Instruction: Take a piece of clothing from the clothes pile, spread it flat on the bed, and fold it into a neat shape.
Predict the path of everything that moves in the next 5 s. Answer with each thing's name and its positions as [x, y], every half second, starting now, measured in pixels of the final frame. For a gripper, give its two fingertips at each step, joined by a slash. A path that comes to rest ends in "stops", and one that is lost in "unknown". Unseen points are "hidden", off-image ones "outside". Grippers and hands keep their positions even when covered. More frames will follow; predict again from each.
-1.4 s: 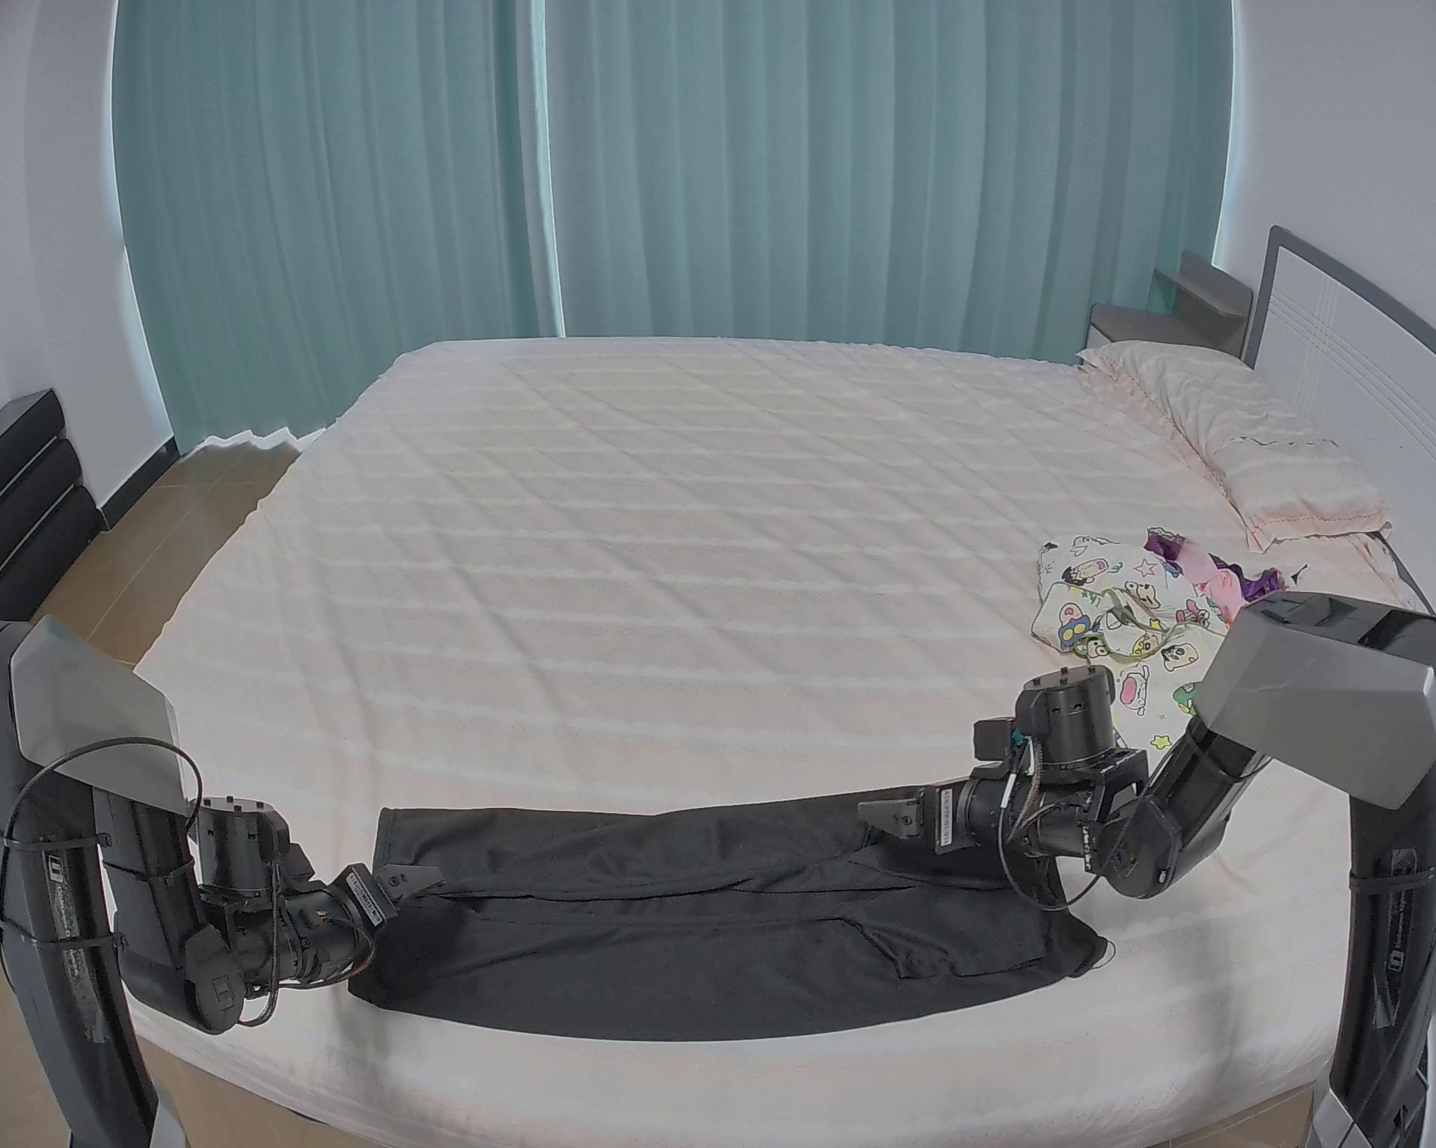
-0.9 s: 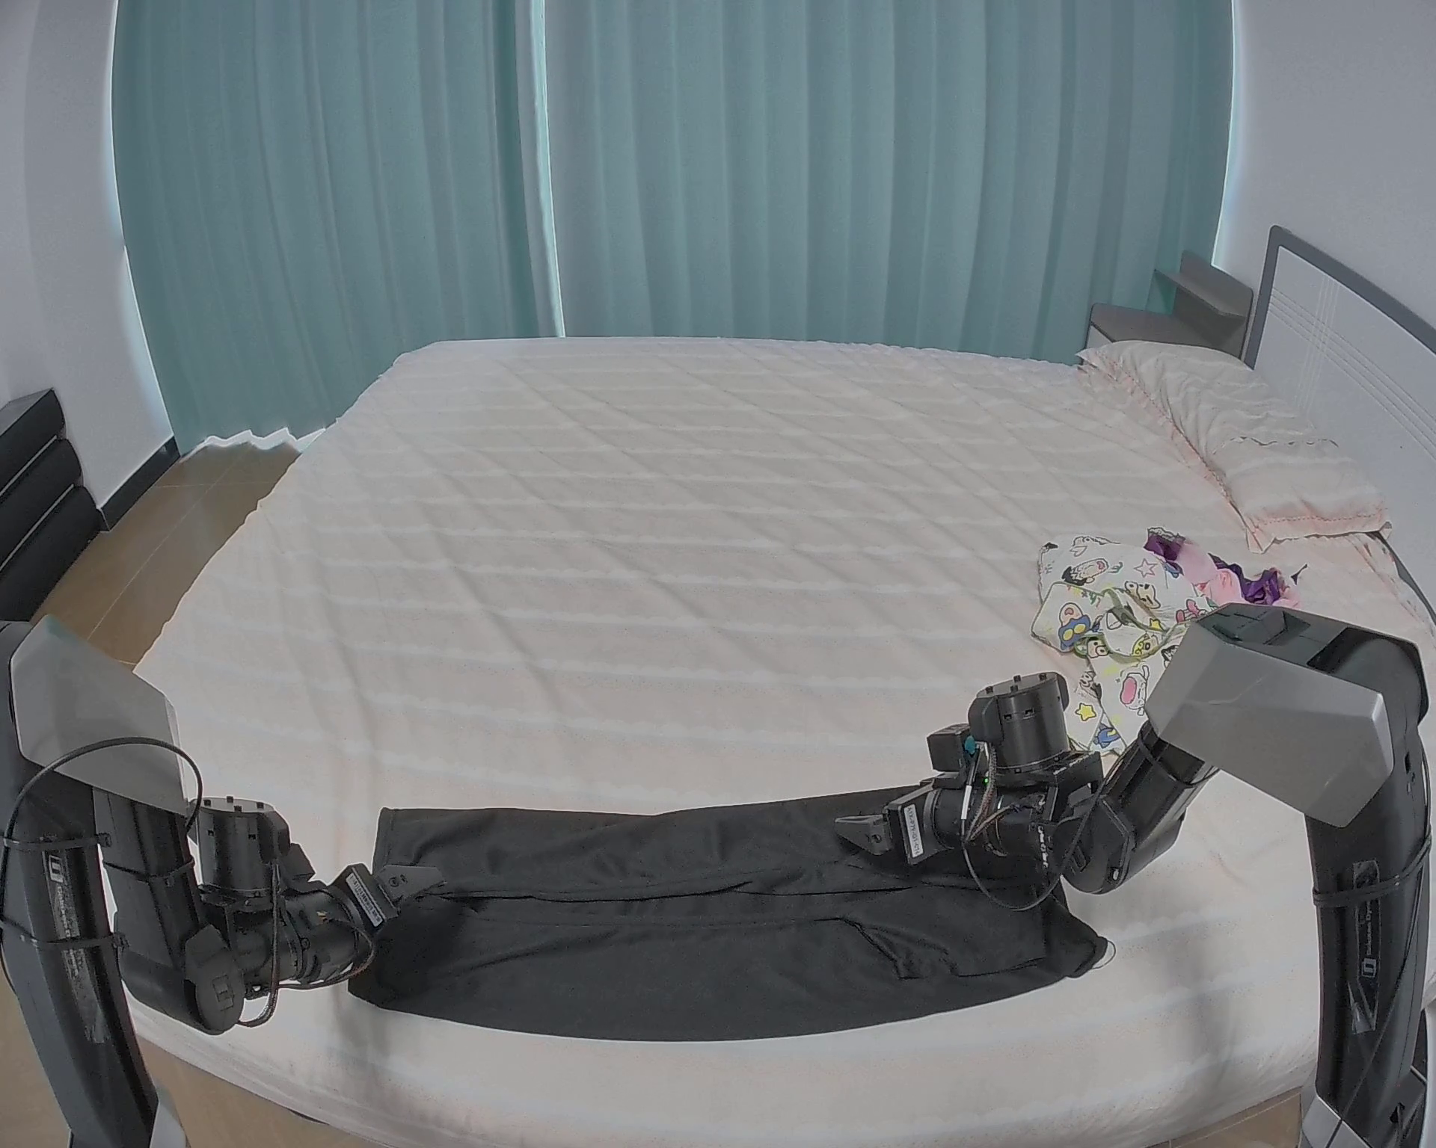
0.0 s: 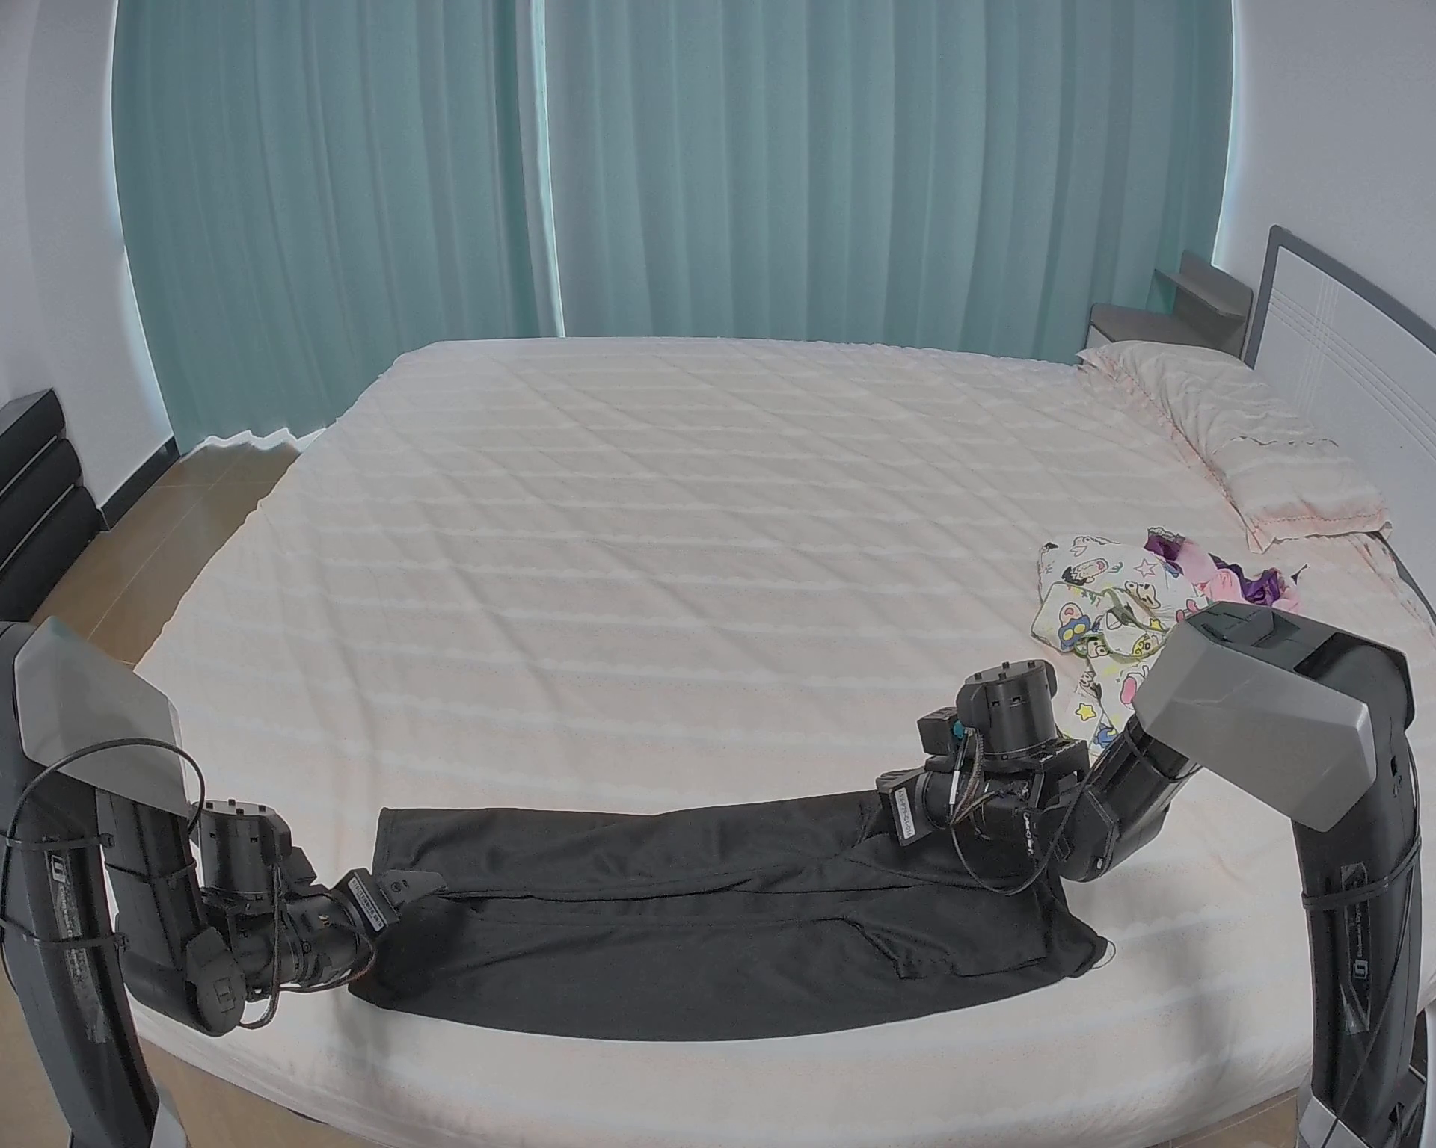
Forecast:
black trousers: [722, 915] [722, 915] [722, 915] [722, 915] [722, 915] [722, 911] [721, 892] [721, 873] [719, 863] stops
robot's left gripper: [380, 933]/[439, 882] [381, 933]/[439, 883] [381, 933]/[439, 882] [380, 932]/[439, 881] [380, 931]/[438, 880] [380, 932]/[439, 881] [376, 930]/[436, 879] [377, 933]/[438, 882] [377, 916]/[426, 855] stops
robot's right gripper: [882, 779]/[887, 777] [874, 762]/[878, 760] [844, 730]/[930, 730] [951, 755]/[1026, 782] [967, 798]/[997, 809] [1004, 812]/[1009, 814] [991, 782]/[1058, 810] [992, 827]/[1054, 873] [980, 859]/[1044, 903] [1004, 894]/[1012, 900] [1029, 917]/[1033, 919]

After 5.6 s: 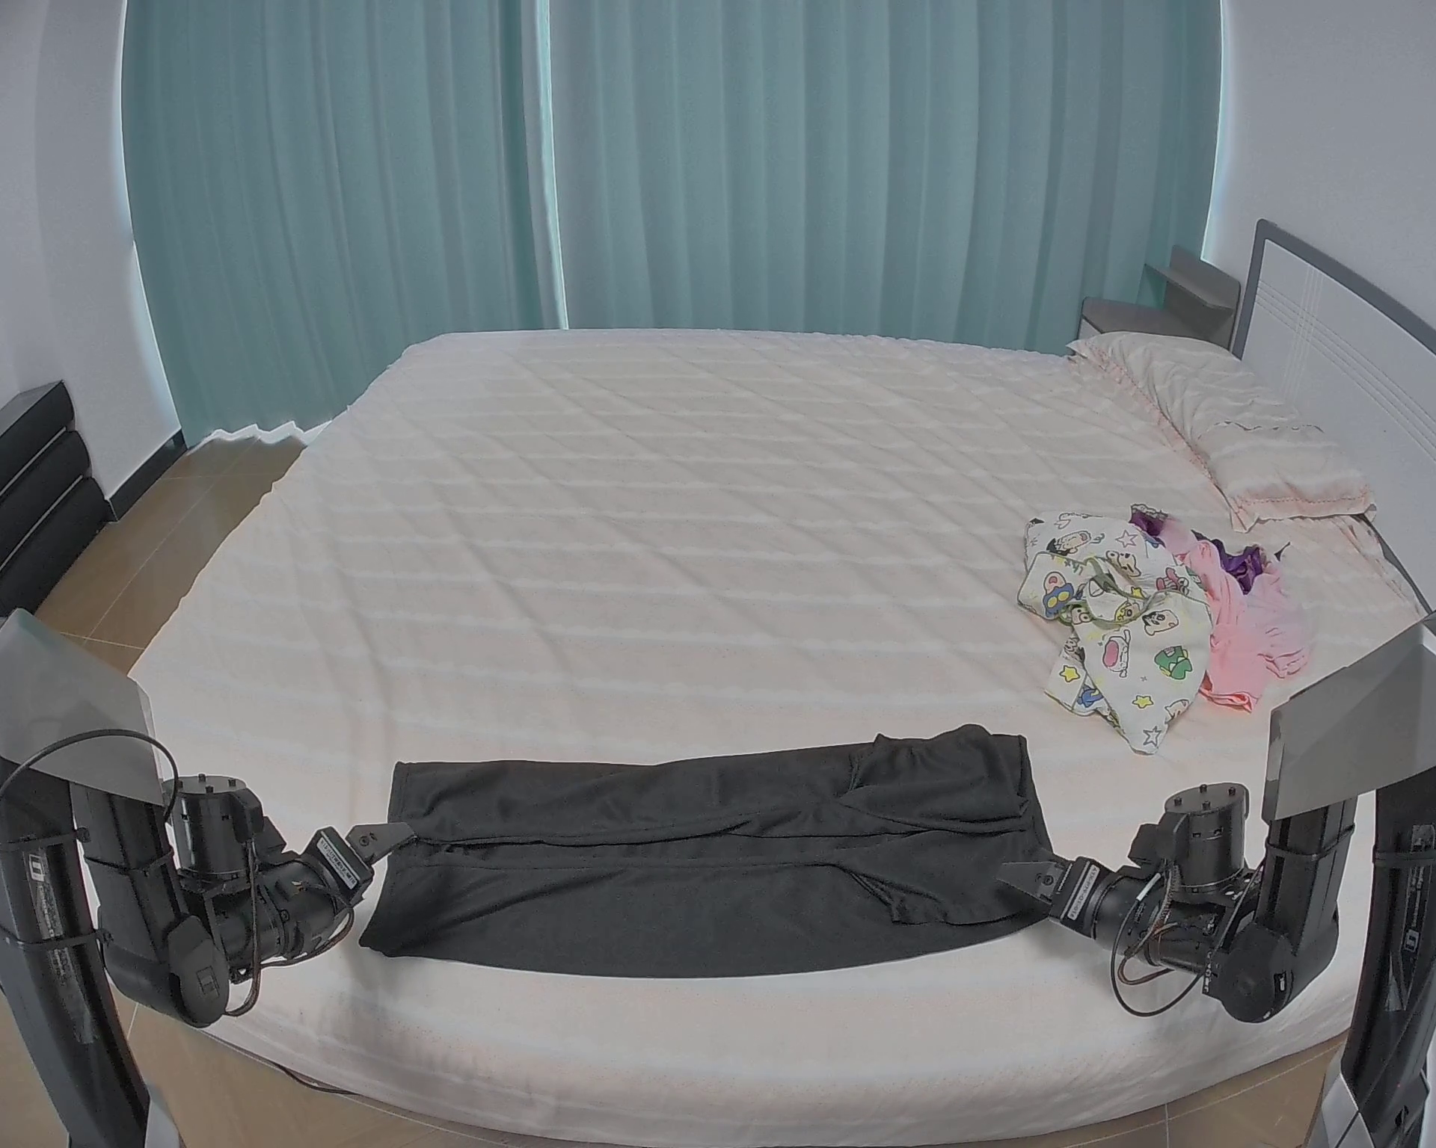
black trousers: [718, 861] [718, 899] [722, 915] [722, 915] [722, 915] [722, 915] [719, 914] [714, 913] [685, 914] [621, 913] [626, 913]
robot's left gripper: [358, 895]/[407, 832] [358, 895]/[407, 832] [351, 898]/[405, 841] [357, 904]/[424, 853] [371, 873]/[452, 851] [380, 883]/[462, 868] [422, 884]/[444, 880] [410, 870]/[417, 869] [367, 856]/[373, 854] [260, 821]/[265, 818] [333, 817]/[339, 814]
robot's right gripper: [1005, 869]/[1070, 905] [1010, 872]/[1078, 902] [1021, 933]/[1102, 937] [1052, 872]/[1133, 878] [1033, 880]/[1113, 885] [1017, 907]/[1099, 907] [1019, 903]/[1101, 903] stops

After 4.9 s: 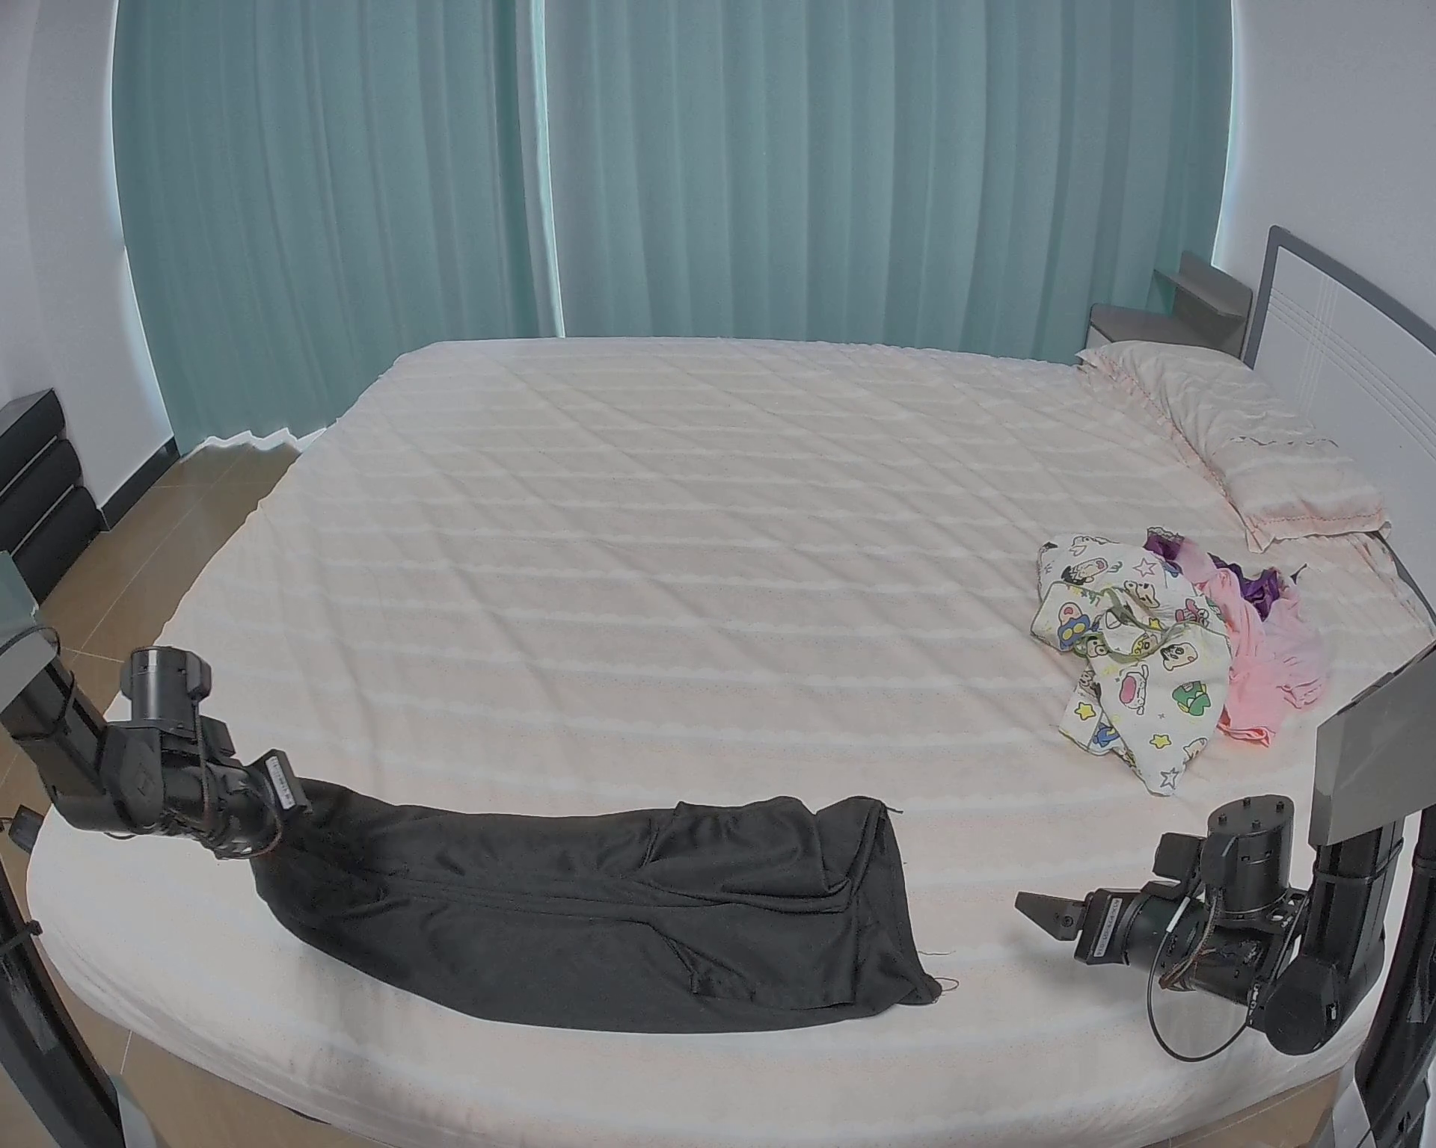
black trousers: [617, 913] [662, 917] [684, 919] [648, 921] [586, 926] [561, 935] [571, 930] [576, 899] [583, 863] [606, 862] [677, 866]
robot's left gripper: [302, 813]/[308, 810] [498, 841]/[506, 838] [609, 853]/[618, 849] [628, 867]/[638, 863] [652, 871]/[661, 867] [622, 883]/[711, 848] [613, 870]/[727, 809] [564, 943]/[674, 883] [544, 942]/[646, 878] [504, 937]/[588, 861] [485, 941]/[559, 860]

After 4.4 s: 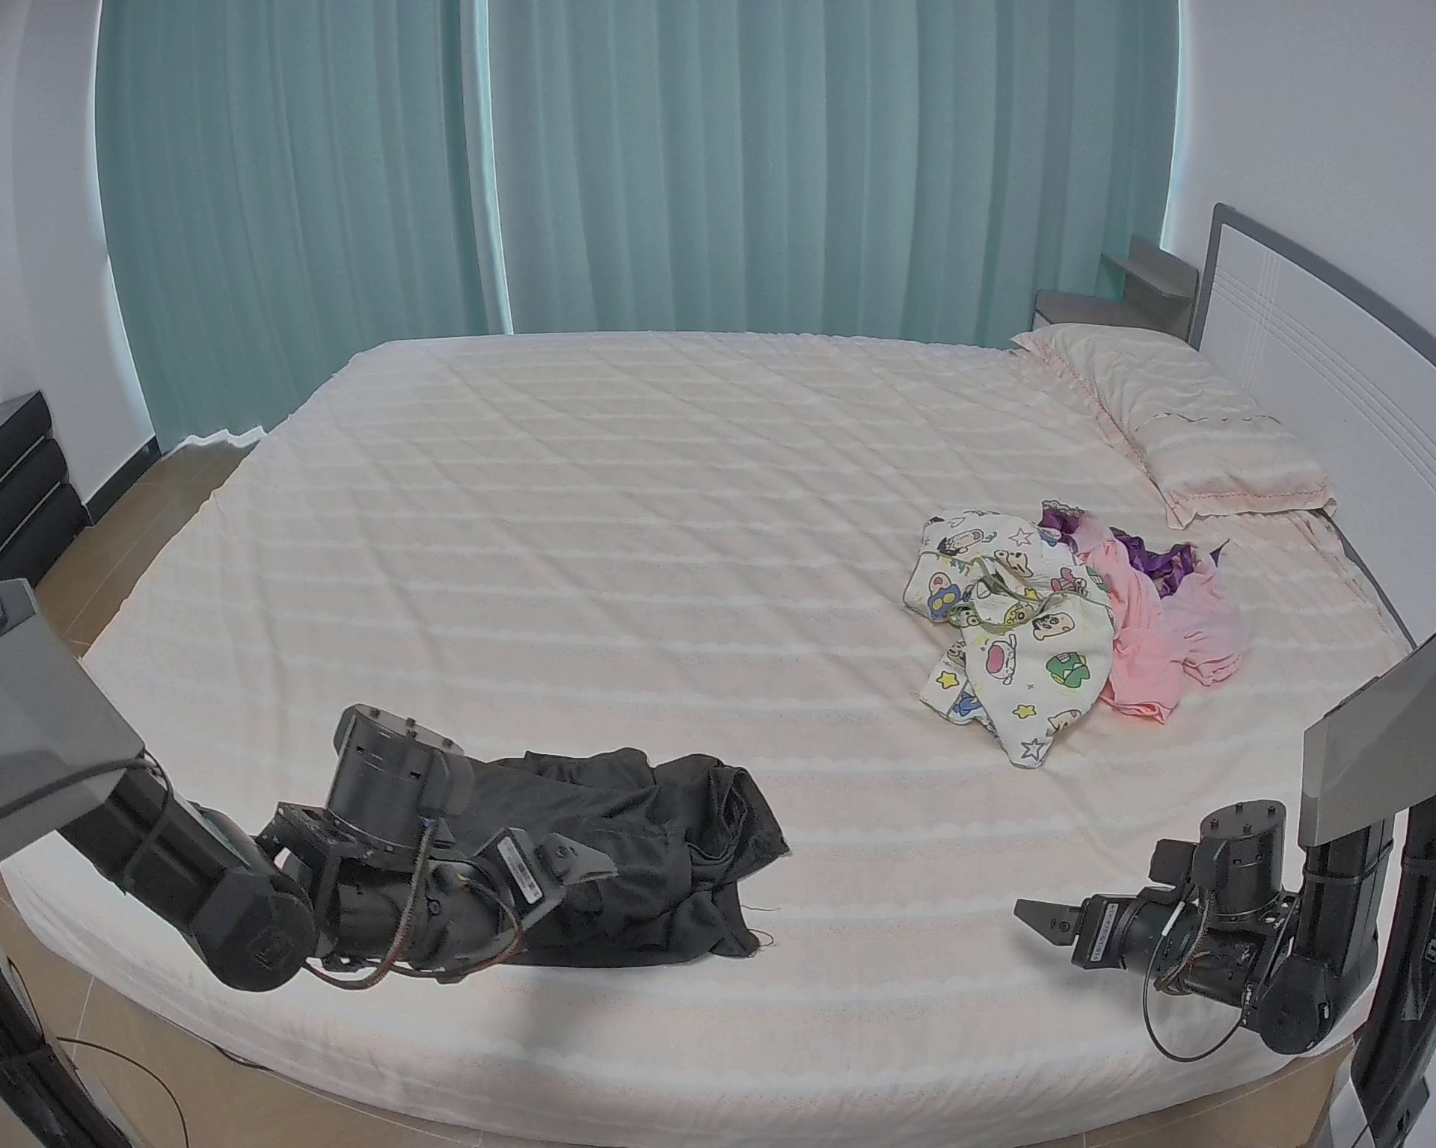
black trousers: [592, 861] [663, 865] [733, 869] [790, 872] [790, 872] [790, 872] [790, 872] [797, 881] stops
robot's left gripper: [517, 940]/[605, 867] [481, 939]/[558, 859] [481, 940]/[550, 856] [481, 946]/[549, 863] stops
robot's right gripper: [1021, 902]/[1102, 906] [1006, 911]/[1089, 911] [919, 869]/[1013, 862] [781, 849]/[885, 821] [768, 881]/[864, 839] [845, 858]/[850, 856] [927, 904]/[932, 902] [949, 952]/[1004, 938] [936, 839]/[1030, 842] [903, 781]/[980, 808] [915, 769]/[979, 805]

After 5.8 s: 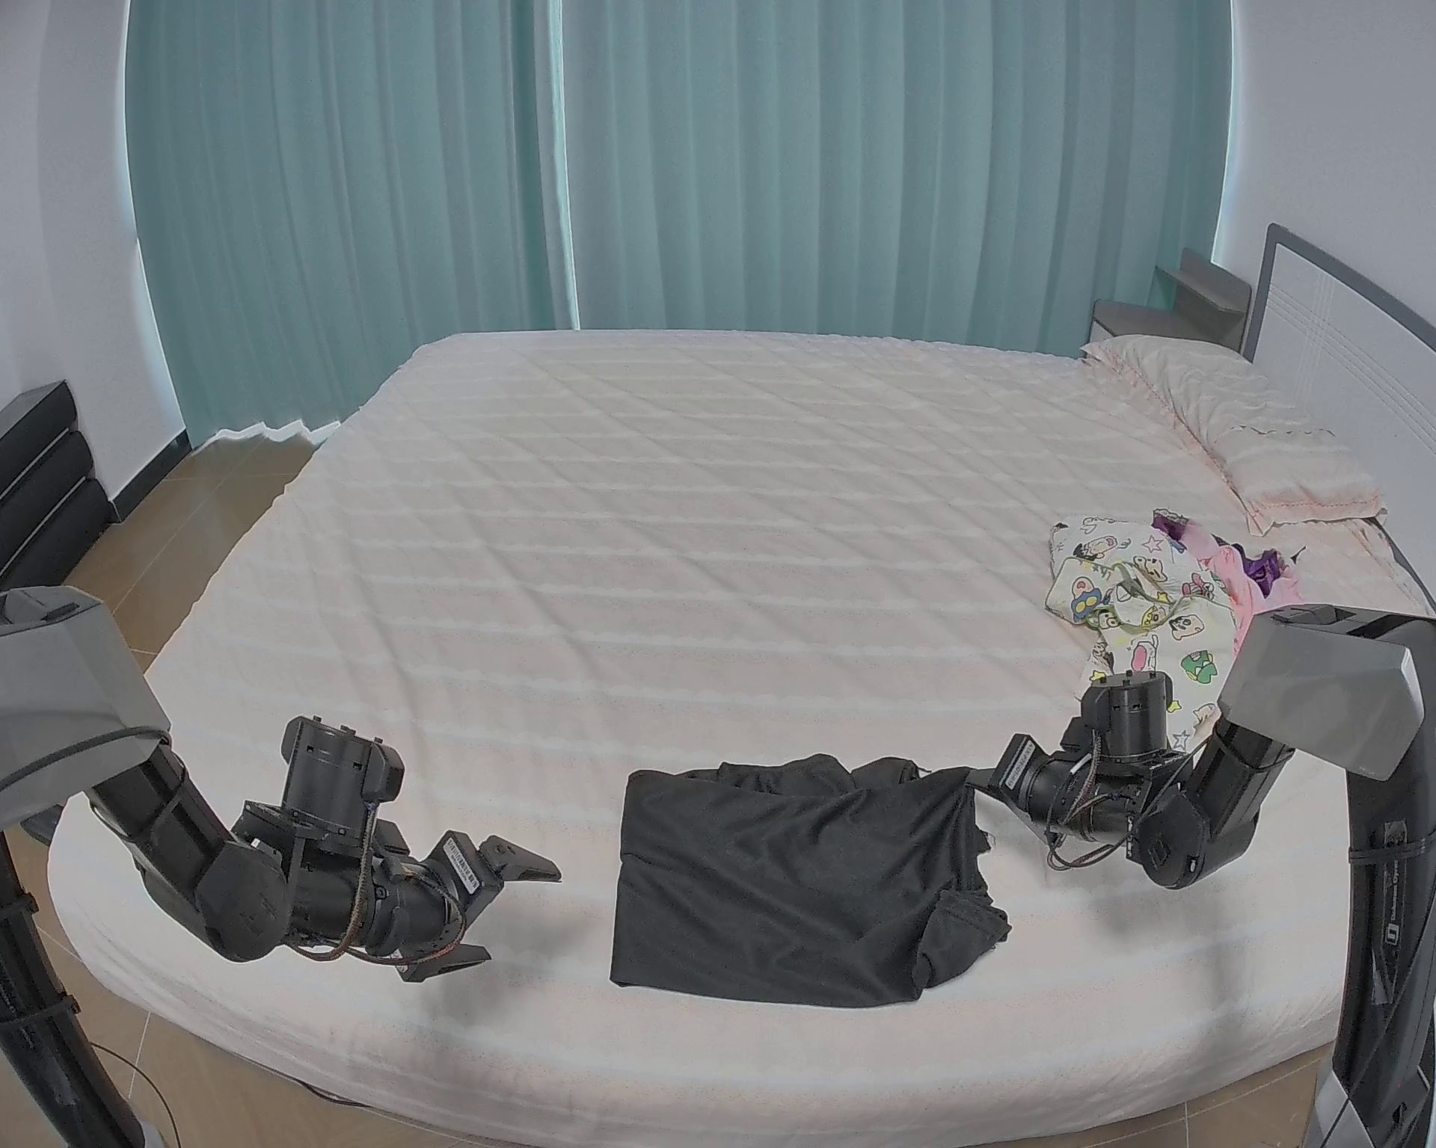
black trousers: [801, 883] [803, 881] [803, 887] [804, 912] stops
robot's left gripper: [487, 952]/[556, 874] [486, 905]/[550, 821] [541, 850]/[607, 768] [558, 853]/[633, 783] [586, 849]/[671, 799] [600, 846]/[688, 812] [616, 828]/[621, 826] [599, 822]/[604, 820] stops
robot's right gripper: [973, 776]/[976, 779] [992, 776]/[995, 778] [986, 786]/[989, 788] [984, 792]/[987, 795] [983, 801]/[987, 804] [980, 803]/[983, 806] [982, 797]/[984, 799] [986, 796]/[989, 798] [986, 793]/[989, 796] [977, 762]/[1036, 804] [974, 846]/[1035, 874]

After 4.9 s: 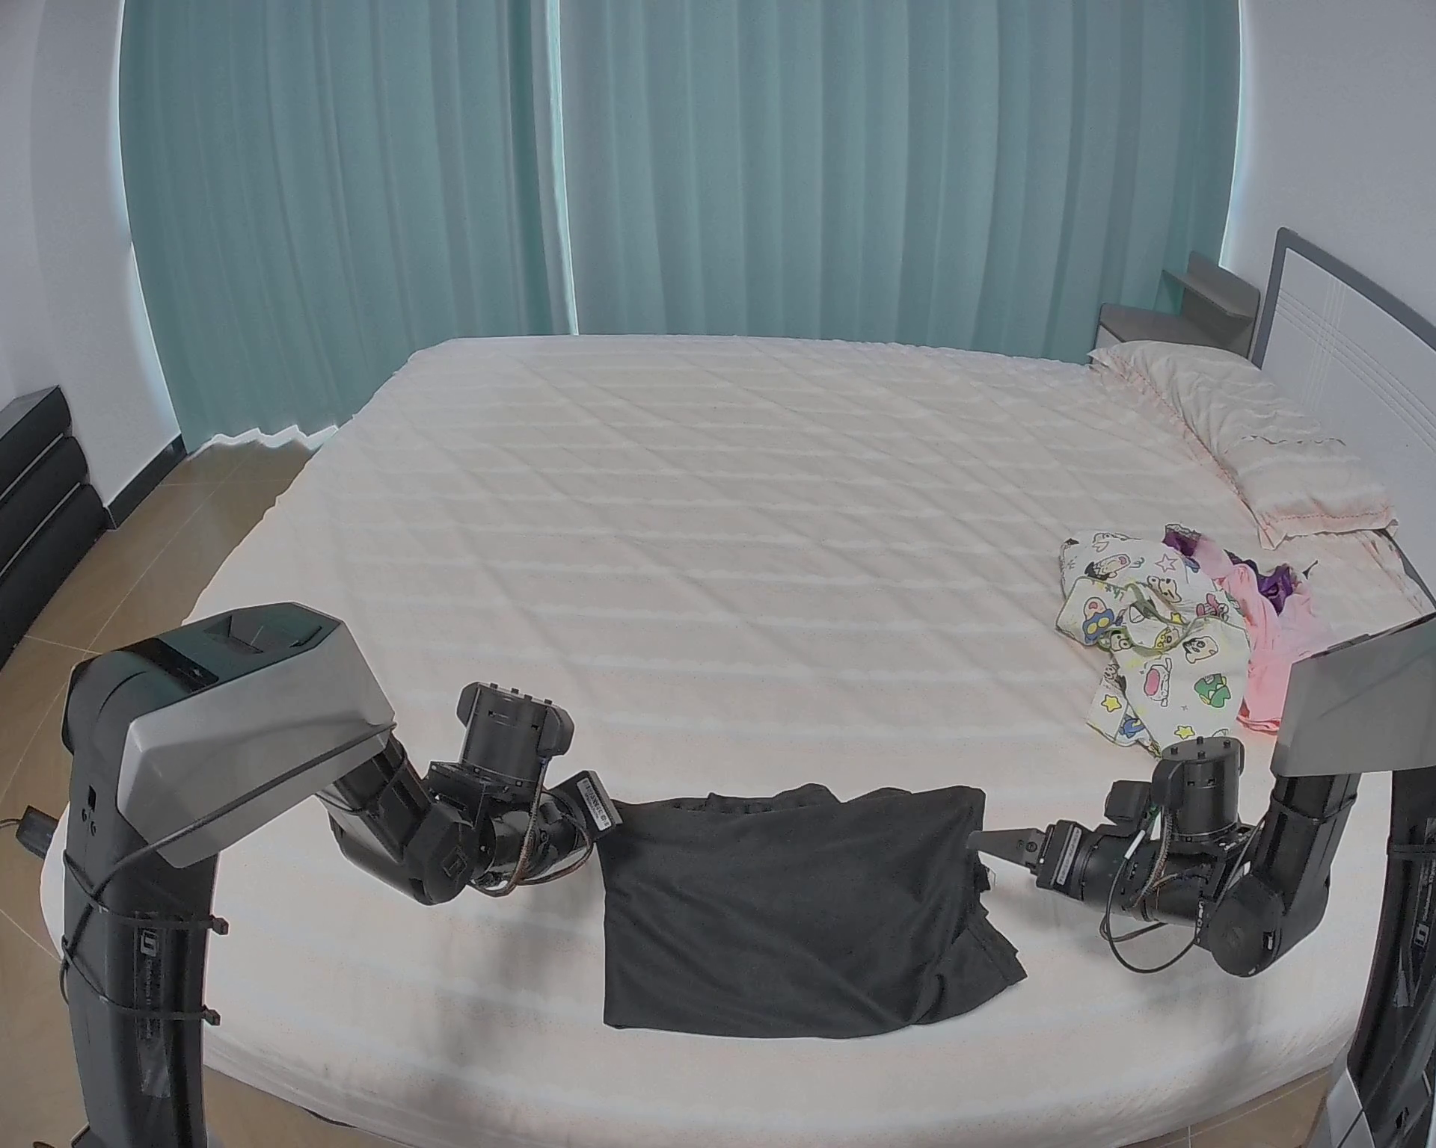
robot's left gripper: [590, 823]/[595, 820] [585, 821]/[609, 808] [511, 869]/[597, 819] [498, 909]/[574, 846] stops
robot's right gripper: [974, 836]/[1034, 865] [970, 866]/[1030, 886] [964, 905]/[1028, 907] [1001, 969]/[1004, 968] [1028, 990]/[1032, 989] [1006, 1002]/[1049, 989] [1005, 893]/[1066, 896] [950, 786]/[1007, 822] [928, 781]/[986, 817] [954, 795]/[957, 797] [968, 761]/[971, 764]

